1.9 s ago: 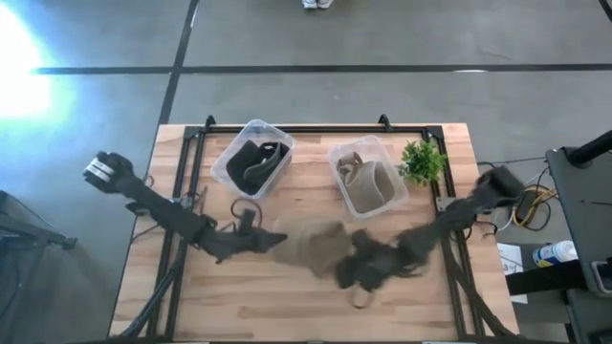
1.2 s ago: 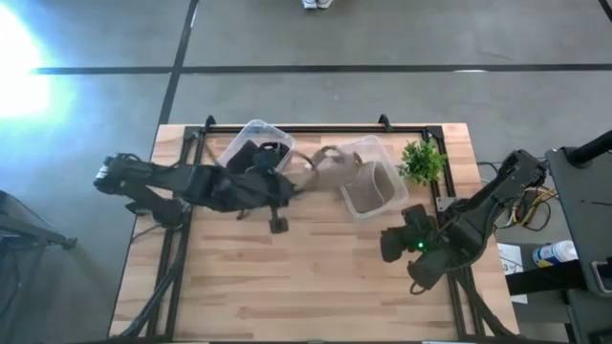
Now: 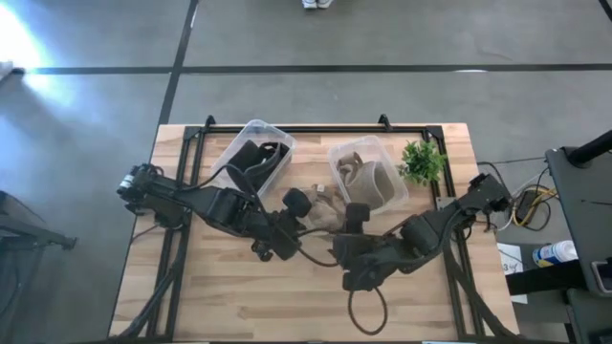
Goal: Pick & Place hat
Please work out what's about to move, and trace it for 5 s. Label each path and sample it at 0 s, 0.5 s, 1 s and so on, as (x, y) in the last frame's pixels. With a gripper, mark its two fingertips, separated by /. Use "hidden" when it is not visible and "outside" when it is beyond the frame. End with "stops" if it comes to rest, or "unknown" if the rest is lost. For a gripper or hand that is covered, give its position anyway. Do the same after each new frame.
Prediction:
tan cap: (322, 210) (321, 211) (320, 212) (326, 213) (365, 188) (376, 163) (367, 167) (367, 179) (369, 178) (362, 178) (362, 178)
robot's left gripper: (303, 226)/(303, 226) (304, 227)/(303, 227) (304, 232)/(303, 232) (303, 214)/(300, 223) (276, 190)/(278, 203) (272, 185)/(276, 198) (273, 189)/(276, 201) (272, 190)/(276, 202) (274, 191)/(277, 203) (260, 187)/(265, 198) (239, 203)/(240, 213)
robot's right gripper: (330, 249)/(331, 234) (323, 247)/(324, 231) (314, 245)/(315, 240) (320, 237)/(320, 237) (369, 183)/(369, 183) (379, 156)/(379, 156) (367, 161)/(367, 161) (370, 180)/(370, 180) (366, 191)/(368, 190) (369, 193)/(373, 190) (376, 239)/(379, 234)

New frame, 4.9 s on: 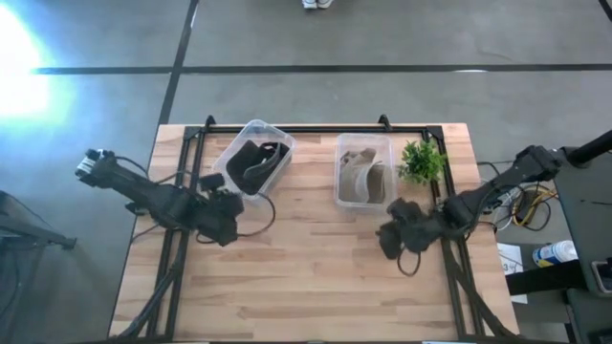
clear plastic bin with black caps: (253, 160) (253, 160) (255, 157) (258, 154) (260, 151) (260, 151) (263, 153) (278, 153) (289, 157) stops
robot's left gripper: (237, 198)/(240, 208) (241, 193)/(242, 202) (259, 188)/(259, 198) (260, 180)/(261, 190) (230, 173)/(230, 183) (244, 171)/(244, 181) (256, 183)/(255, 187) (276, 186)/(276, 187) (295, 189)/(295, 190) (300, 190)/(300, 191) (298, 186)/(298, 194)
robot's right gripper: (376, 232)/(379, 228) (368, 248)/(372, 243) (363, 251)/(367, 246) (376, 250)/(381, 245) (379, 249)/(383, 245) (378, 250)/(382, 246) (376, 248)/(381, 244) (385, 236)/(389, 233) (391, 225)/(395, 222) (399, 212)/(405, 210) (401, 209)/(407, 207)

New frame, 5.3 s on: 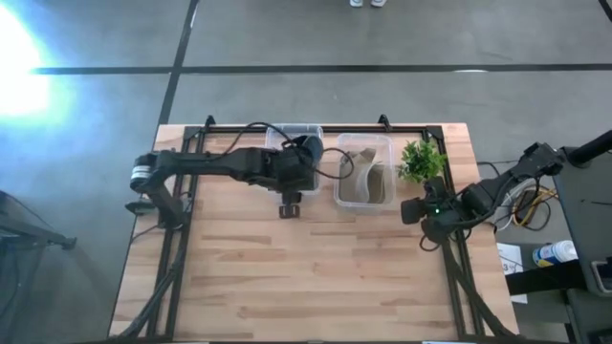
tan cap: (362, 178) (358, 175) (354, 173) (350, 171) (350, 171) (350, 167) stops
clear plastic bin with tan caps: (364, 172) (360, 169) (355, 167) (351, 164) (351, 164) (351, 161) stops
robot's left gripper: (301, 183)/(301, 192) (295, 186)/(296, 195) (287, 192)/(289, 202) (279, 199)/(280, 209) (271, 206)/(273, 216) (264, 216)/(265, 225) (258, 218)/(260, 227) (247, 183)/(249, 192) (243, 207)/(239, 217) (233, 194)/(230, 202) (236, 202)/(234, 209)
robot's right gripper: (405, 205)/(411, 203) (399, 194)/(405, 193) (388, 179)/(394, 177) (384, 168)/(390, 167) (375, 214)/(381, 213) (352, 209)/(358, 208) (345, 198)/(350, 196) (362, 184)/(365, 178) (367, 201)/(367, 195) (375, 210)/(373, 204) (380, 211)/(379, 205)

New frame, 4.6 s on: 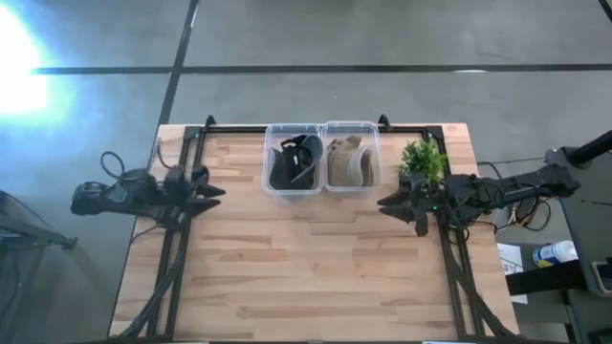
robot's left gripper: (231, 195)/(228, 203) (238, 204)/(236, 211) (243, 207)/(241, 215) (244, 205)/(243, 213) (243, 201)/(242, 209) stops
robot's right gripper: (378, 210)/(376, 204) (380, 211)/(378, 206) (379, 207)/(378, 202) (378, 208)/(377, 202) (378, 208)/(377, 203) (378, 208)/(377, 203) (379, 214)/(378, 208) (394, 213)/(391, 205) (395, 217)/(393, 208) (395, 219)/(392, 211) (390, 222)/(388, 214)

